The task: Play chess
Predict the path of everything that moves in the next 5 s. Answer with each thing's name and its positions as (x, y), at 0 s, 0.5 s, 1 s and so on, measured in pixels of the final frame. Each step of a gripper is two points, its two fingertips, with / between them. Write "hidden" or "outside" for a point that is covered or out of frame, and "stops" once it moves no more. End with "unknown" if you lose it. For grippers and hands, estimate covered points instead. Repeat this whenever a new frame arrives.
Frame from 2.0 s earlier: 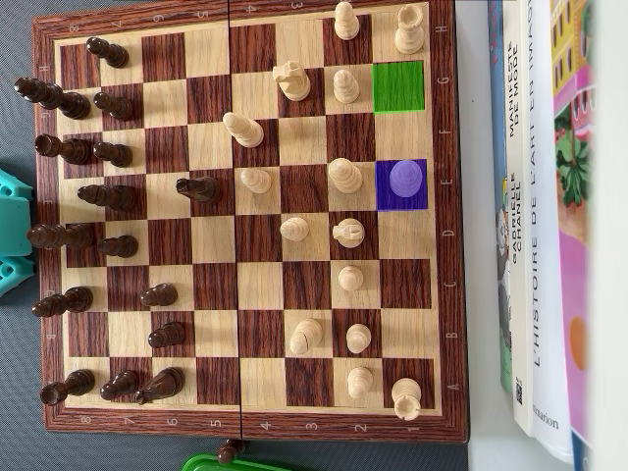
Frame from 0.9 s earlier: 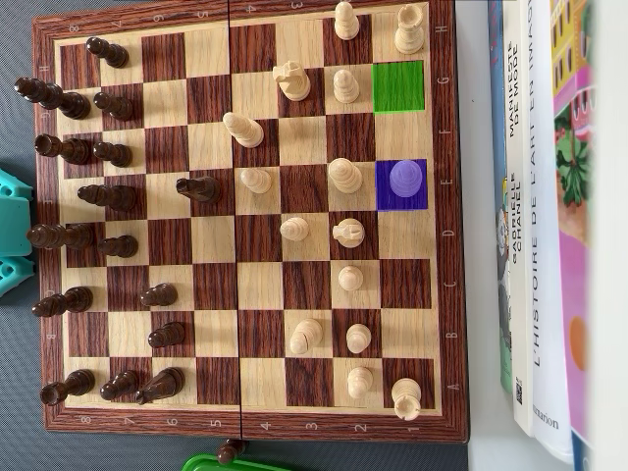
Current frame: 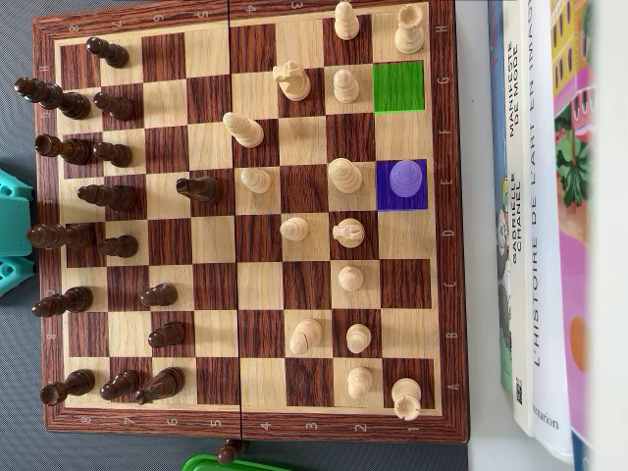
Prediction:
gripper: outside outside outside outside outside (72, 71)/(73, 147) (224, 147)/(226, 190) (313, 124)/(312, 159) (397, 122)/(393, 153) (421, 154)/(415, 183) (416, 158)/(411, 186)

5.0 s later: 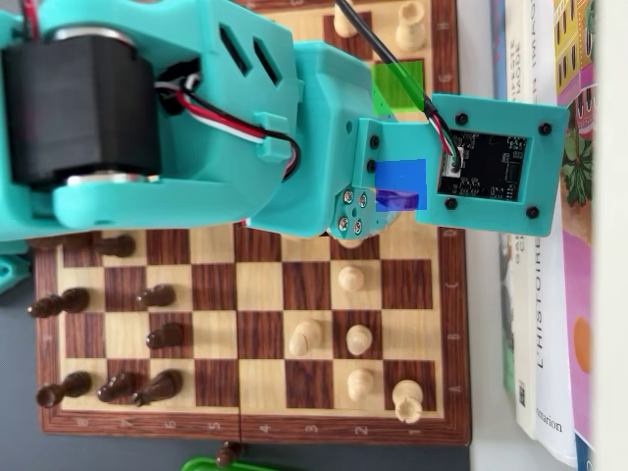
white king: hidden hidden hidden hidden hidden hidden (405, 179) (405, 164) (395, 77) (391, 62) (396, 61)
gripper: (416, 158)/(411, 186) (431, 157)/(426, 184) (426, 145)/(421, 173) (425, 151)/(421, 178) (426, 157)/(421, 183) (426, 157)/(421, 183) (426, 157)/(423, 173) (431, 145)/(428, 161) (415, 58)/(413, 75) (408, 35)/(407, 52) (416, 33)/(415, 50)

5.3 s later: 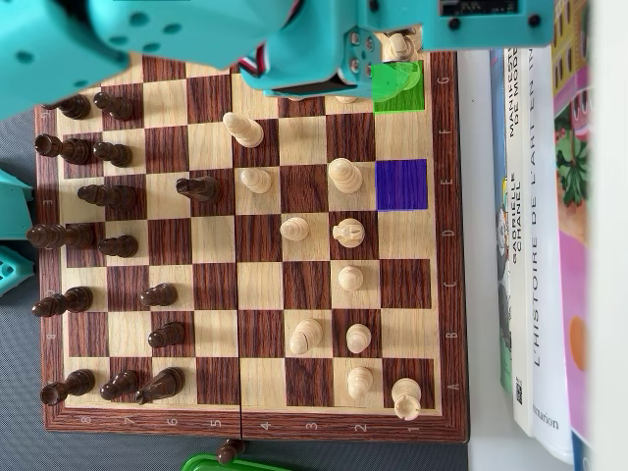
white king: (398, 60) (396, 65) (394, 69) (391, 72) (392, 73) stops
gripper: (419, 32)/(417, 49) (415, 39)/(414, 56) (416, 39)/(415, 55) (408, 46)/(407, 62) (409, 46)/(407, 69) (409, 46)/(407, 77) (416, 26)/(415, 60) outside outside outside outside/(427, 11)

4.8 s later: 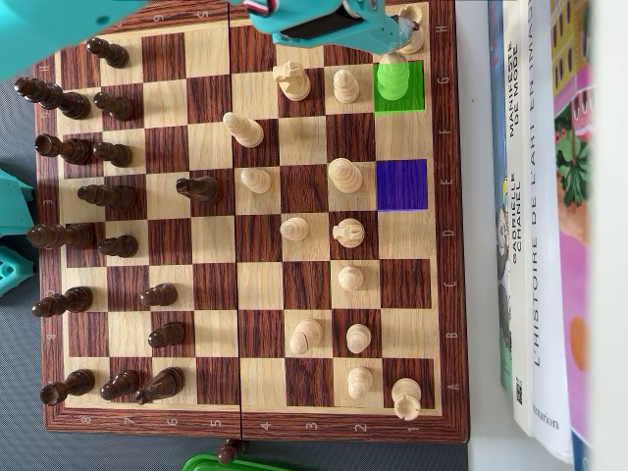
white rook: (409, 28) (409, 28) (409, 28) (409, 25) (408, 15) (407, 6) (388, 30) (363, 66) (364, 97) (389, 121) (395, 125)
gripper: outside/(418, 10) outside/(429, 11) outside/(425, 21) outside/(425, 21) outside/(424, 6) outside outside outside/(372, 2) (370, 89)/(370, 105) (404, 107)/(404, 121) (411, 105)/(411, 117)

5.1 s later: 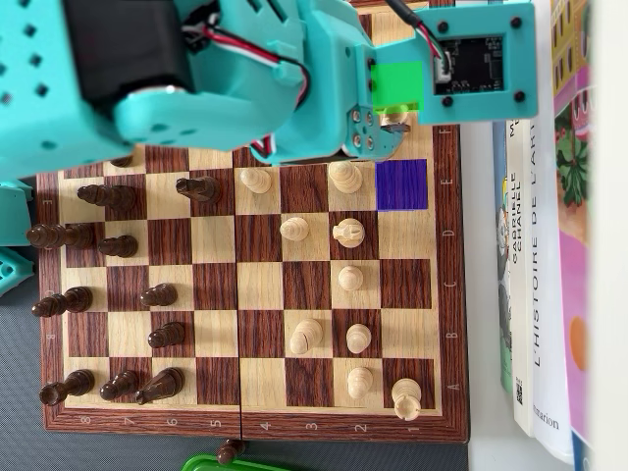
gripper: (409, 101)/(409, 113) (409, 99)/(409, 112) (409, 103)/(409, 115) (409, 103)/(410, 118) (410, 103)/(410, 124) (412, 80)/(412, 105) (318, 124)/(317, 153) (211, 170)/(210, 197) (165, 215)/(164, 240) (184, 224)/(183, 246) (205, 223)/(204, 249)

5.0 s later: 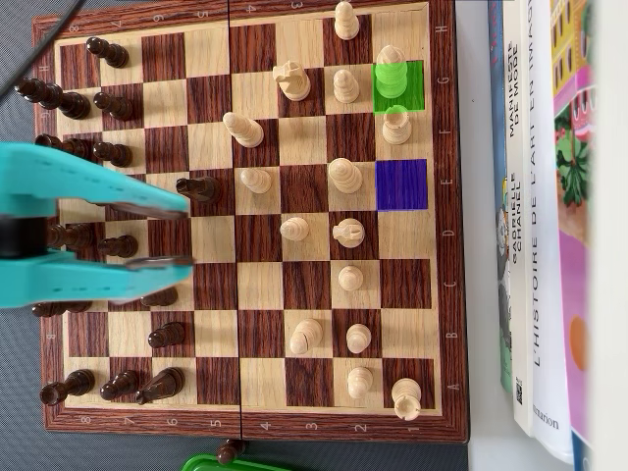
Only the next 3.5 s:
gripper: (205, 223)/(204, 249) (148, 217)/(150, 252) outside outside outside outside outside outside

